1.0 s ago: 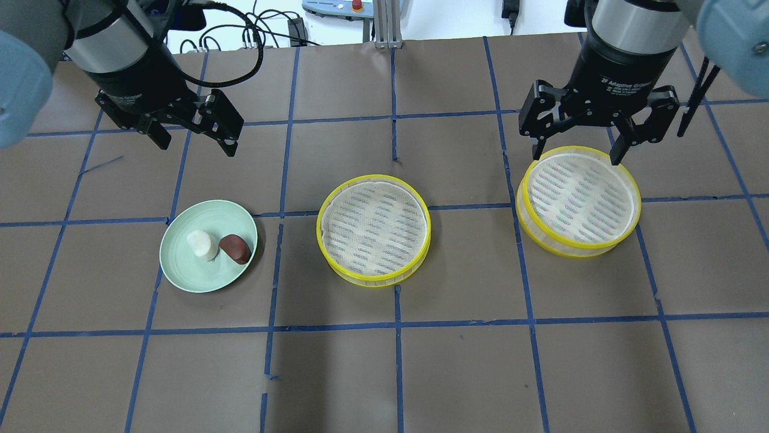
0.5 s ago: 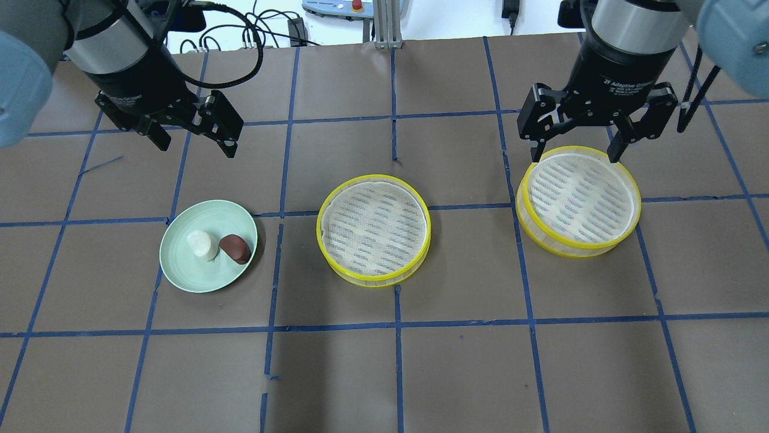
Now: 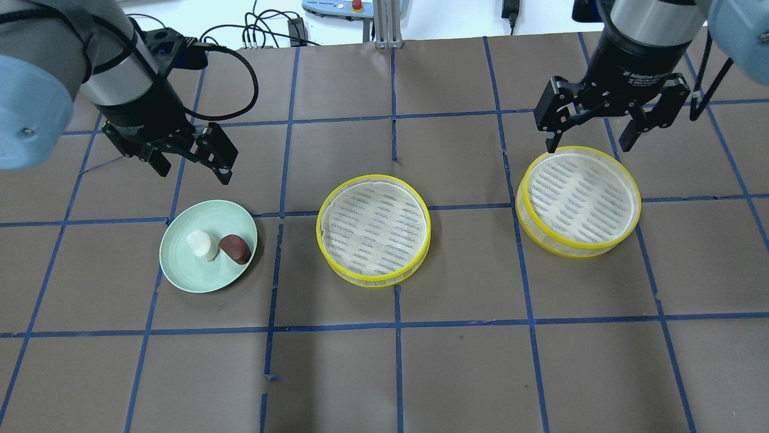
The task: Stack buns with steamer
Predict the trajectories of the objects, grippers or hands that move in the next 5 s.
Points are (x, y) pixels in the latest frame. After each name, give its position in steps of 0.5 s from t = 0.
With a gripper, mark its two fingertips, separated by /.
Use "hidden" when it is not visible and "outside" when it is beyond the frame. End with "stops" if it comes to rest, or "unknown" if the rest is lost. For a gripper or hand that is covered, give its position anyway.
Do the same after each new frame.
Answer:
white bun: (202, 245) (202, 245) (202, 245) (202, 245) (196, 239) (189, 230) (181, 221) (233, 204) (316, 210) hidden hidden
yellow-rimmed steamer tray: (579, 201) (579, 201) (579, 201) (579, 201) (583, 201) (588, 201) (592, 201) (610, 189) (578, 186) (524, 191) (455, 201)
robot's left gripper: (171, 174)/(228, 181) (165, 211)/(212, 216) (171, 218)/(214, 224) (177, 226)/(215, 232) (186, 241)/(204, 243) (184, 228)/(187, 228) (185, 210)/(186, 210) (275, 187)/(276, 187) (354, 208)/(356, 207) (331, 208)/(367, 201) (226, 209)/(270, 211)
robot's right gripper: (551, 149)/(619, 148) (603, 143)/(659, 141) (620, 180)/(663, 177) (621, 199)/(656, 195) (624, 204)/(645, 202) (633, 203)/(637, 203) (644, 193)/(649, 193) (671, 178)/(676, 177) (645, 178)/(650, 178) (579, 182)/(584, 182) (498, 192)/(503, 192)

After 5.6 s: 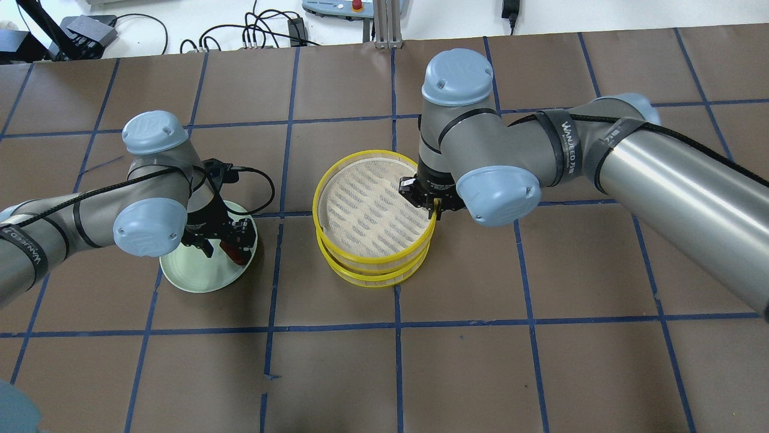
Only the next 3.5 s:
brown bun: (236, 249) (228, 239) (225, 212) (261, 200) (325, 202) (364, 204) (359, 204) (357, 204)
robot's left gripper: (213, 256)/(249, 256) (226, 250)/(236, 250) (214, 219)/(220, 219) (266, 186)/(271, 185) (342, 189)/(347, 188) (318, 187)/(362, 178) (196, 155)/(252, 156) (106, 155)/(170, 154)
robot's right gripper: (433, 213)/(438, 213) (429, 221)/(434, 222) (416, 217)/(450, 220) (449, 171)/(502, 177) (514, 142)/(580, 149) (522, 141)/(590, 141) stops

